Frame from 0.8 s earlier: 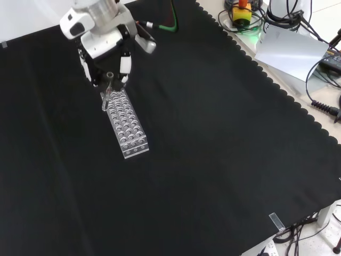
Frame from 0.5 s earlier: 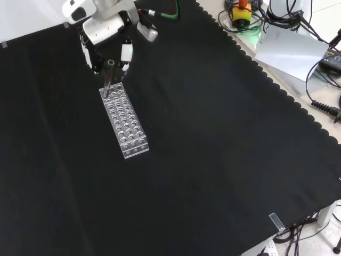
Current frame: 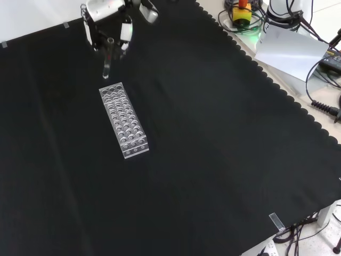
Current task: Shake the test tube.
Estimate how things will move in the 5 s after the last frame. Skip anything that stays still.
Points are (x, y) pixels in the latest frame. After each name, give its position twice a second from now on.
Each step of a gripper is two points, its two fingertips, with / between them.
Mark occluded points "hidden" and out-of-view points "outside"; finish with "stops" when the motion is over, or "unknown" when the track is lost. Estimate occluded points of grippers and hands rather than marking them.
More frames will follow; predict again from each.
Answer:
clear glass test tube: (108, 58) (100, 25) (100, 19) (102, 23) (109, 53) (110, 56) (102, 28) (100, 20) (100, 24) (101, 45) (103, 55)
black and white robot gripper: (104, 52)/(114, 53) (96, 19)/(106, 20) (96, 14)/(106, 15) (98, 17)/(108, 18) (105, 47)/(115, 48) (105, 49)/(115, 50) (98, 22)/(108, 23) (95, 13)/(105, 14) (95, 17)/(105, 18) (97, 37)/(106, 38) (98, 47)/(108, 48)

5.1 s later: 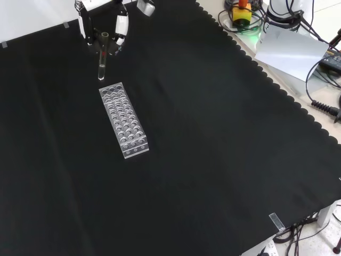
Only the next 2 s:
clear glass test tube: (103, 57) (100, 33) (98, 13) (97, 16) (100, 32)
black and white robot gripper: (99, 48)/(109, 49) (96, 26)/(105, 27) (93, 8)/(102, 9) (93, 10)/(102, 11) (95, 26)/(104, 27)

